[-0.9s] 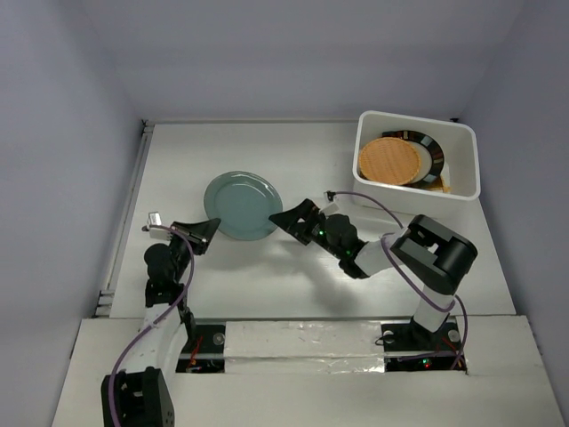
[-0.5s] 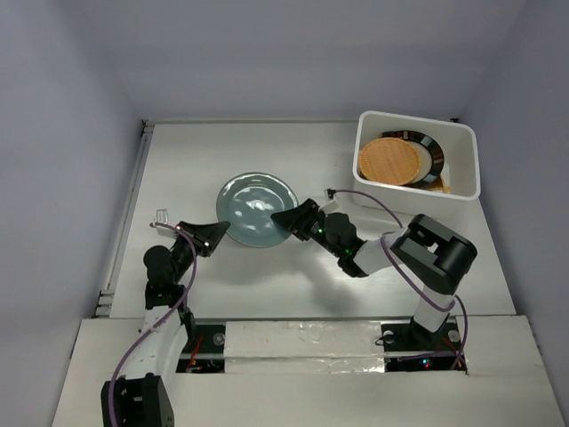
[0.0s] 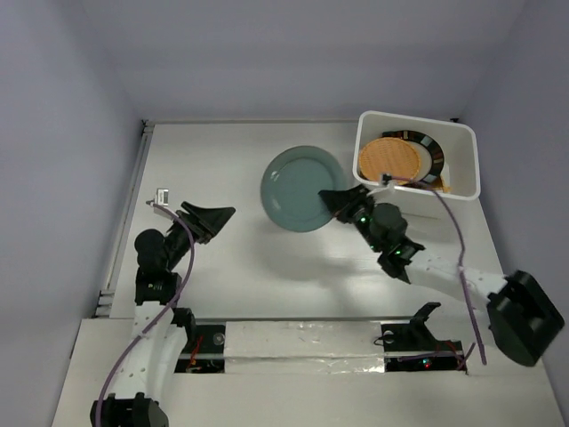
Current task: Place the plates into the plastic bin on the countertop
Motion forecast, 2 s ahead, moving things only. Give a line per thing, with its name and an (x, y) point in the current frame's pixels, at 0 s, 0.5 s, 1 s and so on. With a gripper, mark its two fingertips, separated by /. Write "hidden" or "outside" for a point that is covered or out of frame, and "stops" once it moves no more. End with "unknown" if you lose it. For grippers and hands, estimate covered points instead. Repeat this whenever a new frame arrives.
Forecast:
teal plate: (304, 189) (377, 168) (417, 156) (405, 158) (398, 158)
robot's left gripper: (226, 213)/(233, 208) (225, 214)/(239, 211) (221, 216)/(242, 213) (213, 206)/(236, 203) (198, 189)/(226, 192)
robot's right gripper: (323, 189)/(324, 190) (425, 164)/(426, 166) (431, 162)/(432, 165) (439, 156)/(452, 177) (432, 181)/(432, 181)

